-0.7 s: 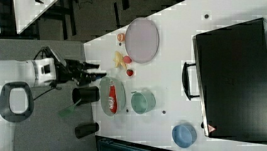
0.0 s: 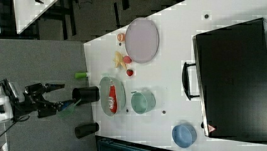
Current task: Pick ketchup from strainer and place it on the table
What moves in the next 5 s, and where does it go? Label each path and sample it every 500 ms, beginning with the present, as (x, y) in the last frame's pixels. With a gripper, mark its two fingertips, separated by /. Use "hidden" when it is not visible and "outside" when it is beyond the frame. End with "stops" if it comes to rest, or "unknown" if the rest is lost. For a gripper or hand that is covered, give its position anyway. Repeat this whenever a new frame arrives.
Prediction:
red ketchup bottle: (113, 98) (113, 98) (113, 98) (113, 98) (113, 98) (112, 97) (112, 96) (107, 95) (90, 95) (92, 84) (103, 69)
black robot gripper: (65, 86)/(76, 101) (71, 101)/(78, 108) (82, 108)/(88, 111) (98, 110)/(103, 110) (109, 109)/(113, 109) (111, 108)/(115, 107) (113, 106)/(116, 105) (110, 105)/(113, 104) (94, 106)/(97, 105) (96, 98)/(100, 96) (108, 84)/(111, 83)

